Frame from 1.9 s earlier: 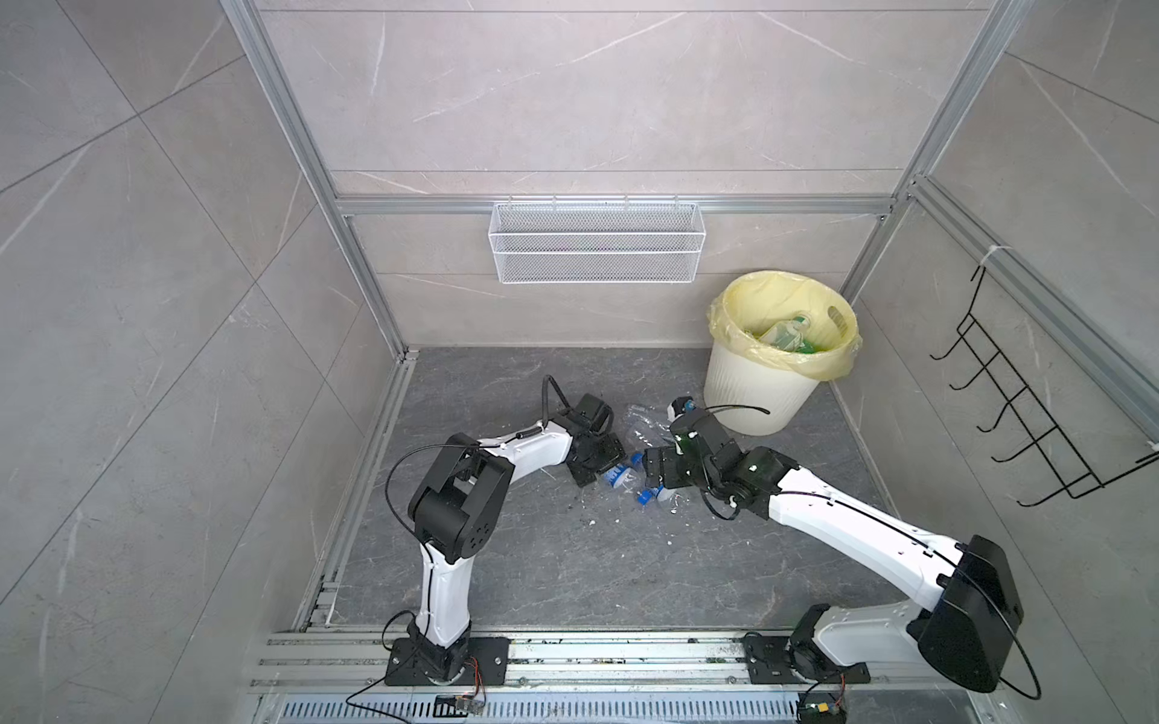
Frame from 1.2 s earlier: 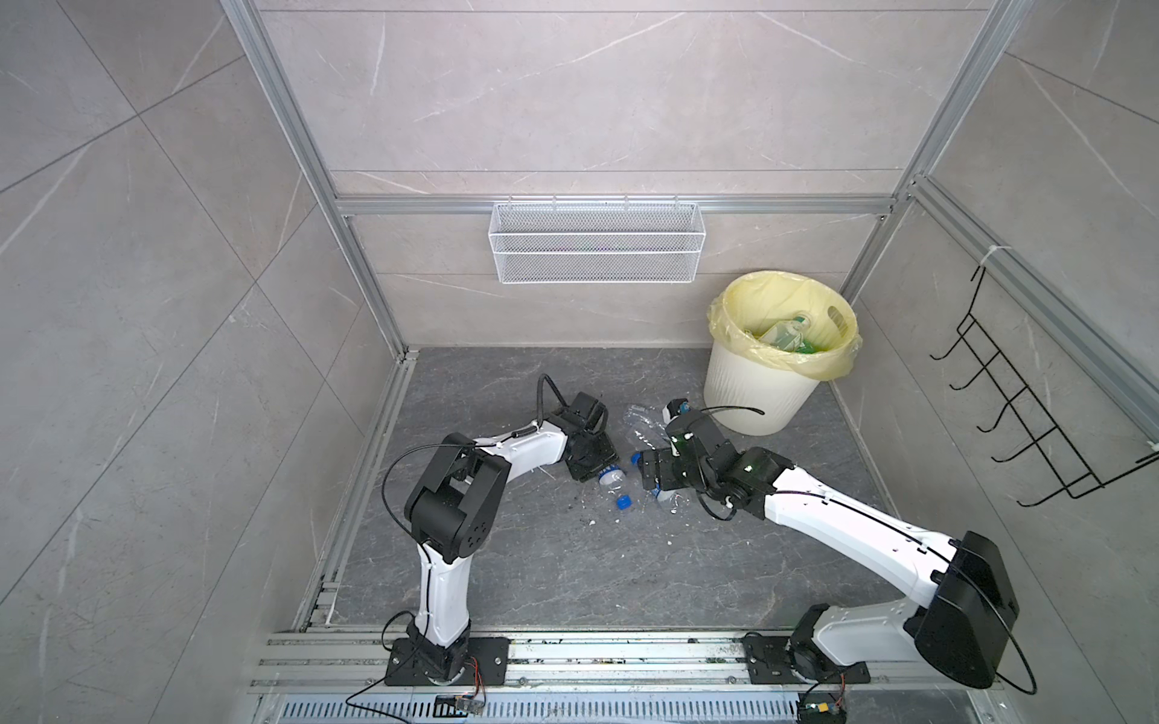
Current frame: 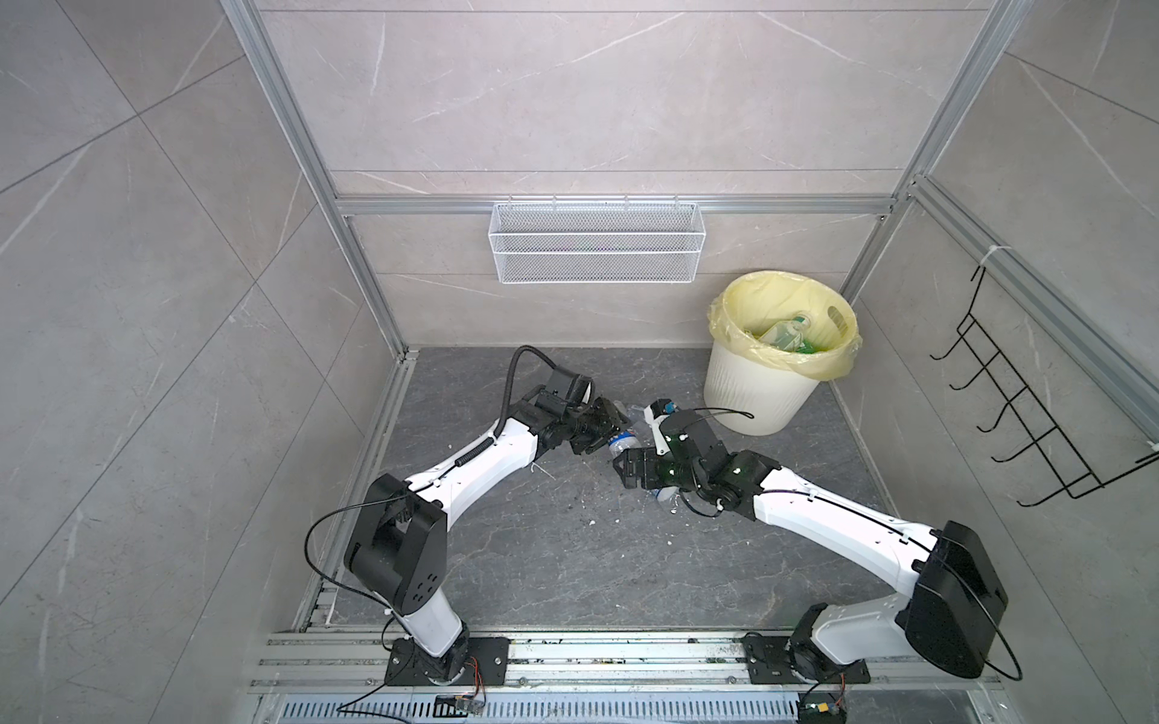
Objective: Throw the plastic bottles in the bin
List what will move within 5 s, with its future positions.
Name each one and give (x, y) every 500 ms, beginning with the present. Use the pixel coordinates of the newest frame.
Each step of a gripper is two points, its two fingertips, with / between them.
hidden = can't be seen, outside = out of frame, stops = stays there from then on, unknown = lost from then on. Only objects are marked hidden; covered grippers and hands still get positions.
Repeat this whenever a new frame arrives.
blue-label water bottle: (618, 436) (621, 431) (623, 429) (634, 421) (667, 395) (740, 334) (783, 298) (766, 309) (756, 316) stops
robot's left gripper: (614, 436)/(630, 424) (616, 431)/(633, 418) (614, 432)/(636, 414) (596, 428)/(630, 403) (591, 412)/(629, 395) (666, 389)/(714, 402) (712, 370)/(762, 403) (699, 383)/(746, 418) (687, 391)/(734, 424) (637, 416)/(684, 426) (625, 468)/(664, 449)
robot's right gripper: (614, 463)/(655, 459) (609, 458)/(638, 455) (612, 456)/(634, 453) (619, 450)/(642, 448) (649, 430)/(673, 429) (716, 365)/(743, 369) (790, 299)/(823, 307) (790, 296)/(835, 318) (799, 287)/(847, 311) (765, 339)/(812, 359) (711, 423)/(759, 429)

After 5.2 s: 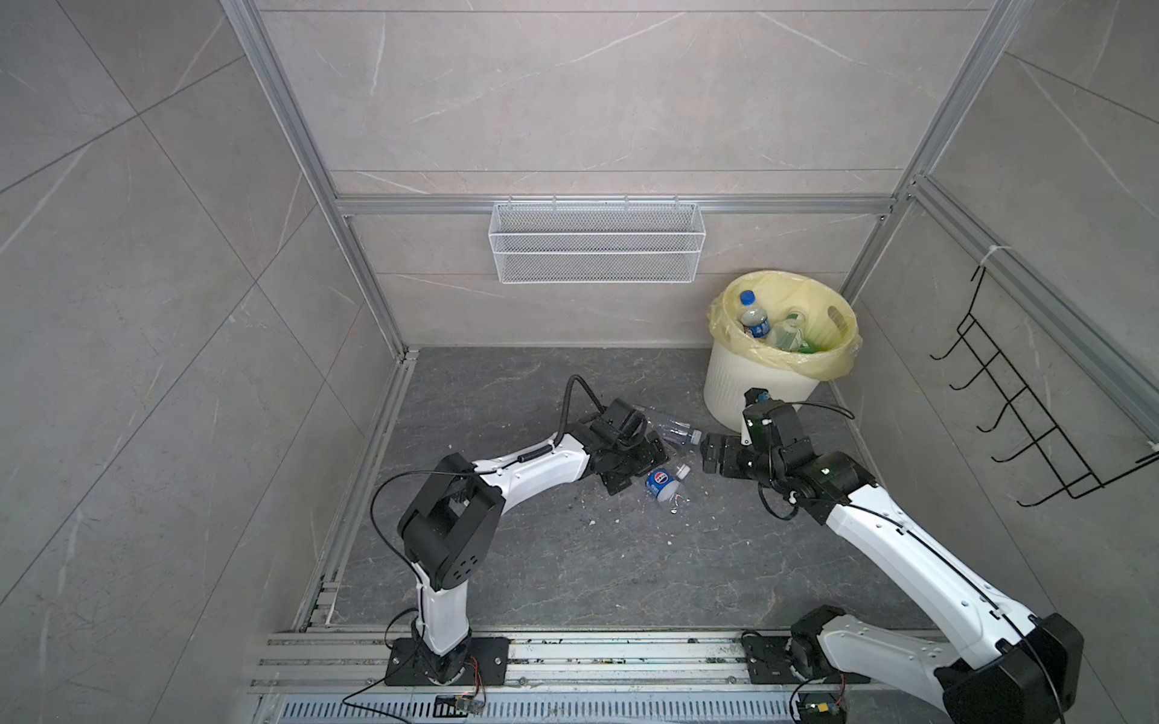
Pepsi bottle with blue cap: (657, 480) (657, 480) (657, 480) (651, 477) (634, 470) (624, 457) (619, 447) stops
robot's left gripper: (633, 482)/(669, 458) (638, 494)/(669, 469) (641, 491)/(665, 469) (645, 487)/(664, 470) (623, 479)/(641, 462) (612, 461)/(630, 445) (611, 450)/(629, 436) (612, 451)/(630, 436) (613, 451)/(630, 437) (611, 453)/(631, 436) (597, 440)/(622, 417)
robot's right gripper: (702, 446)/(750, 451) (689, 454)/(736, 457) (686, 452)/(732, 455) (683, 452)/(729, 456) (668, 461)/(712, 462) (626, 485)/(667, 472) (614, 482)/(655, 468) (608, 468)/(648, 454) stops

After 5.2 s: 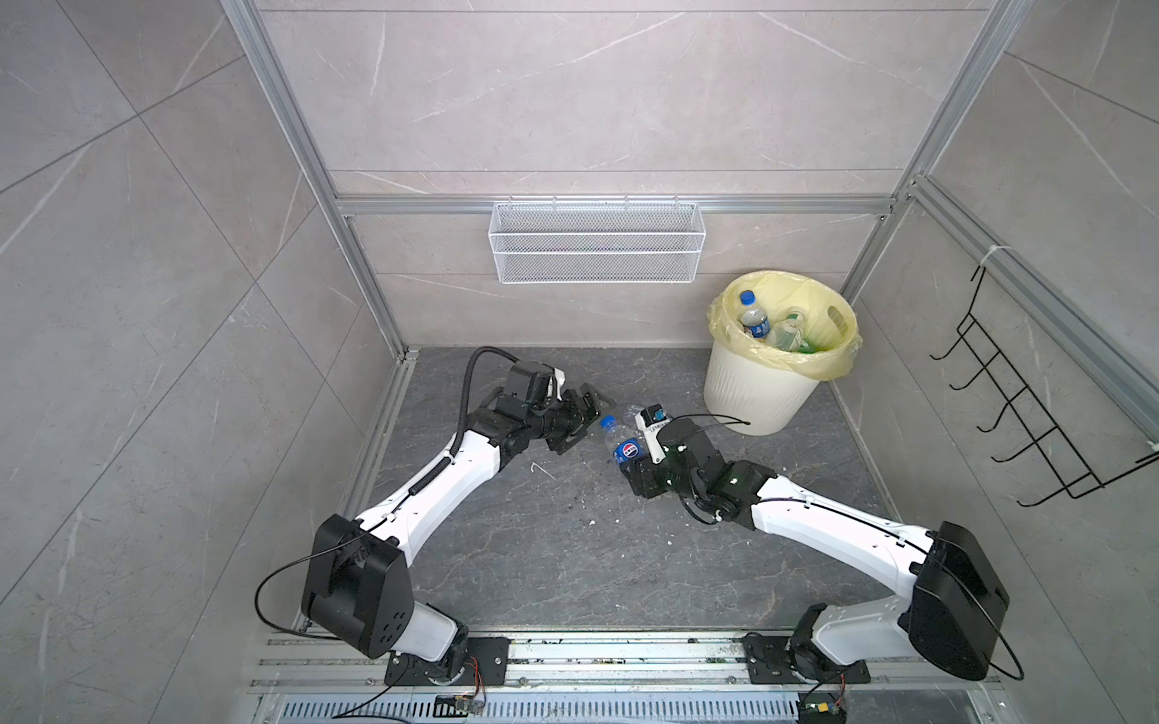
Pepsi bottle with blue cap: (627, 447) (676, 402) (729, 362) (779, 335) (810, 323) (811, 333) (820, 337) stops
robot's left gripper: (588, 432)/(615, 406) (589, 415)/(620, 393) (668, 387)/(708, 383) (712, 378)/(755, 386) (699, 397)/(742, 407) (679, 409)/(723, 414) (626, 432)/(665, 418) (622, 445)/(654, 421) (626, 453)/(656, 428) stops
robot's right gripper: (621, 467)/(647, 458) (659, 429)/(687, 424) (728, 366)/(760, 368) (800, 307)/(835, 316) (792, 295)/(837, 320) (788, 307)/(833, 331) (738, 365)/(785, 380) (690, 456)/(736, 459) (683, 462)/(728, 465) (675, 463)/(719, 465) (673, 464)/(716, 467)

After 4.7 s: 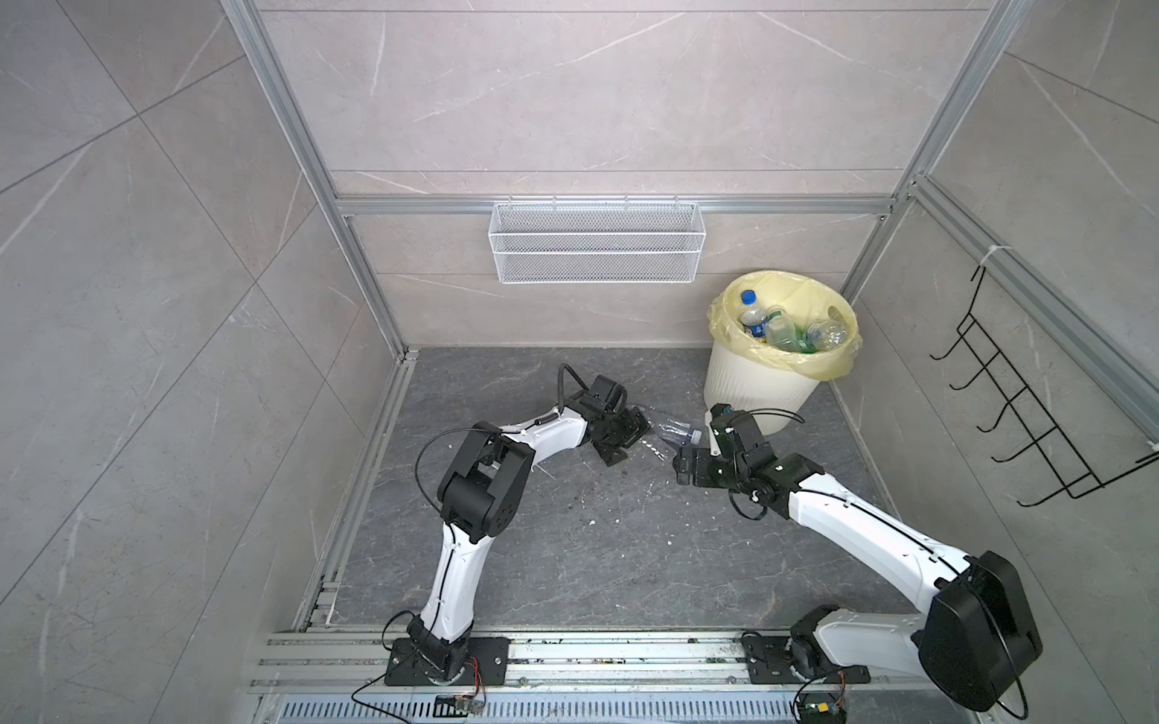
clear bottle with white cap: (657, 449) (656, 453) (651, 457) (647, 461) (641, 450) (633, 446) (632, 445) (633, 447) (637, 451) (642, 448) (677, 408)
robot's left gripper: (628, 455)/(654, 432) (633, 455)/(653, 436) (637, 455)/(652, 441) (628, 458)/(643, 446) (627, 445)/(642, 434) (625, 448)/(640, 438) (626, 451)/(642, 440) (625, 450)/(644, 436) (615, 451)/(645, 431) (606, 437)/(638, 417) (603, 436)/(638, 416)
robot's right gripper: (674, 463)/(718, 465) (672, 464)/(715, 466) (670, 463)/(714, 466) (668, 464)/(710, 467) (652, 468)/(691, 468) (639, 470)/(674, 469) (634, 476)/(659, 474) (636, 477)/(657, 474) (639, 476)/(658, 474) (646, 465)/(661, 463) (654, 448)/(669, 447)

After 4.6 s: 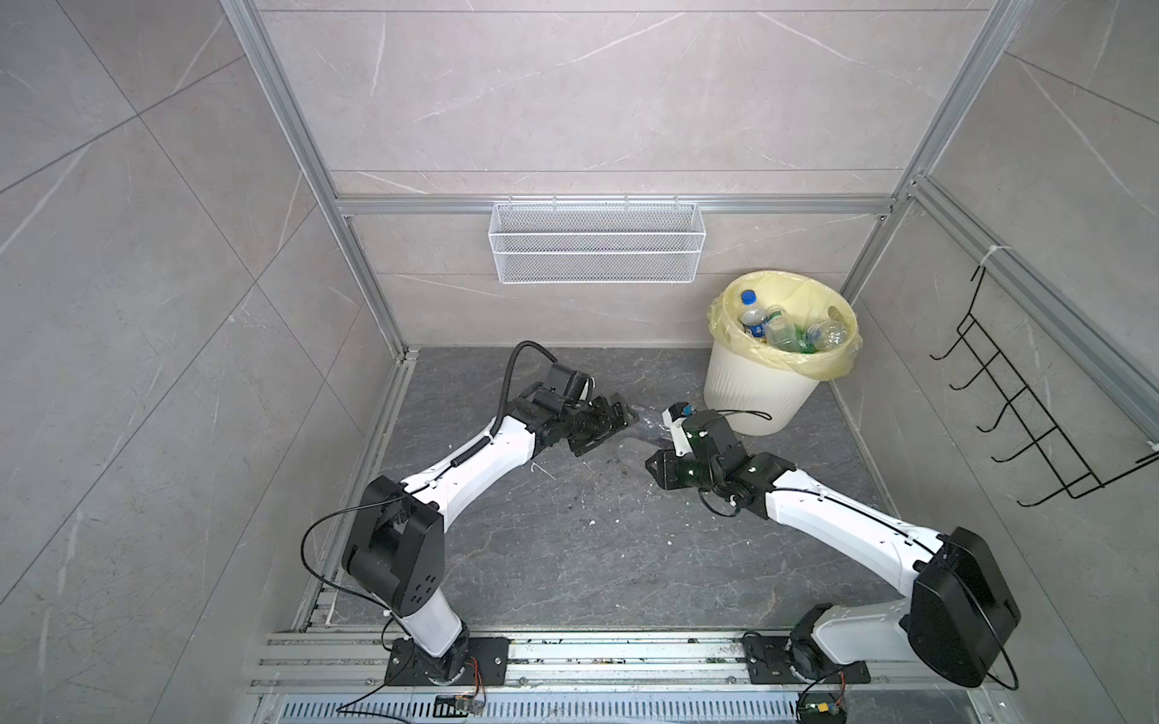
clear bottle with white cap: (643, 447) (685, 398) (734, 347) (812, 292) (799, 322) (799, 331) stops
robot's left gripper: (605, 439)/(638, 419) (605, 430)/(641, 412) (667, 394)/(712, 399) (707, 388)/(754, 412) (691, 405)/(735, 431) (678, 405)/(724, 430) (648, 408)/(694, 422) (597, 428)/(635, 415) (583, 442)/(617, 422) (574, 447)/(607, 425) (575, 449)/(607, 427)
robot's right gripper: (646, 465)/(661, 463) (661, 436)/(676, 435) (741, 352)/(757, 355) (817, 303)/(837, 308) (804, 289)/(852, 312) (815, 280)/(864, 305) (791, 312)/(836, 336) (695, 391)/(741, 398) (653, 419)/(694, 420) (637, 409)/(676, 410) (632, 418)/(670, 419)

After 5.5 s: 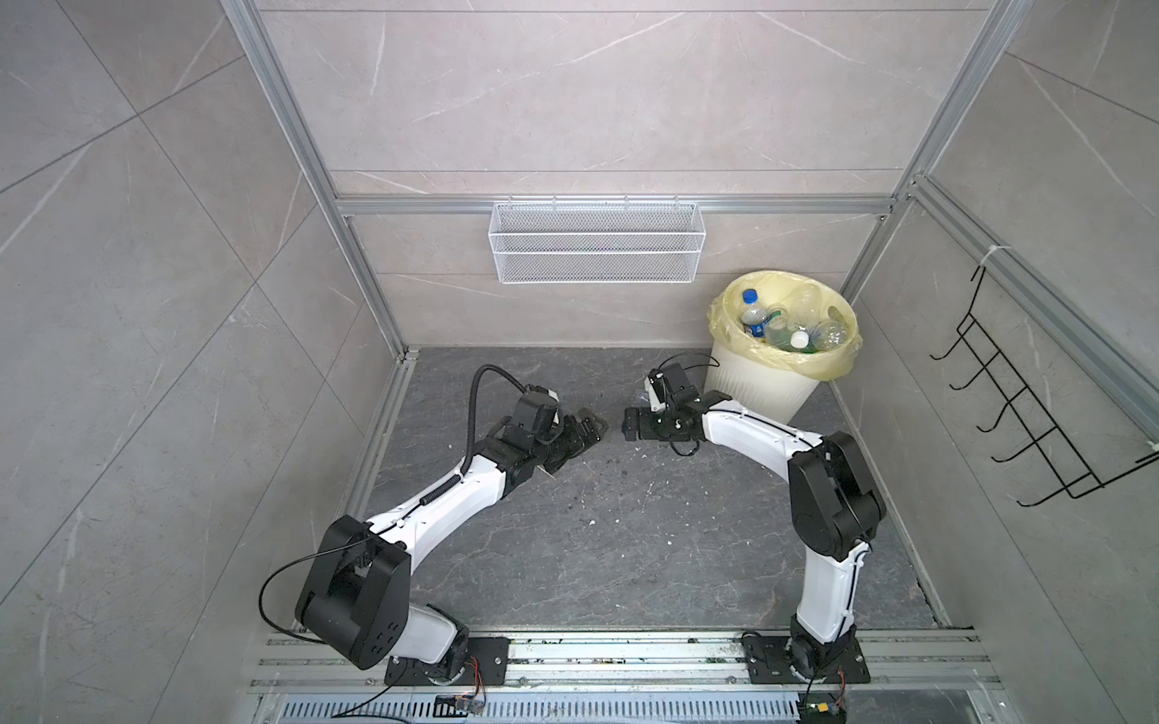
bluish clear bottle with white cap: (663, 418) (686, 389) (682, 391) (672, 402) (654, 424) (636, 446) (619, 459) stops
robot's left gripper: (574, 449)/(606, 426) (573, 451)/(606, 428) (571, 453)/(602, 430) (574, 456)/(605, 433) (574, 455)/(605, 431) (566, 453)/(597, 428) (555, 463)/(586, 436) (562, 451)/(596, 428) (583, 444)/(616, 426) (596, 456)/(627, 443) (603, 455)/(622, 447)
robot's right gripper: (623, 429)/(662, 429) (649, 384)/(688, 388) (648, 380)/(686, 381) (648, 398)/(682, 396) (647, 428)/(672, 425) (622, 459)/(645, 455) (605, 479)/(636, 471) (611, 470)/(651, 459) (653, 461)/(695, 455) (651, 462)/(692, 460) (645, 461)/(685, 460)

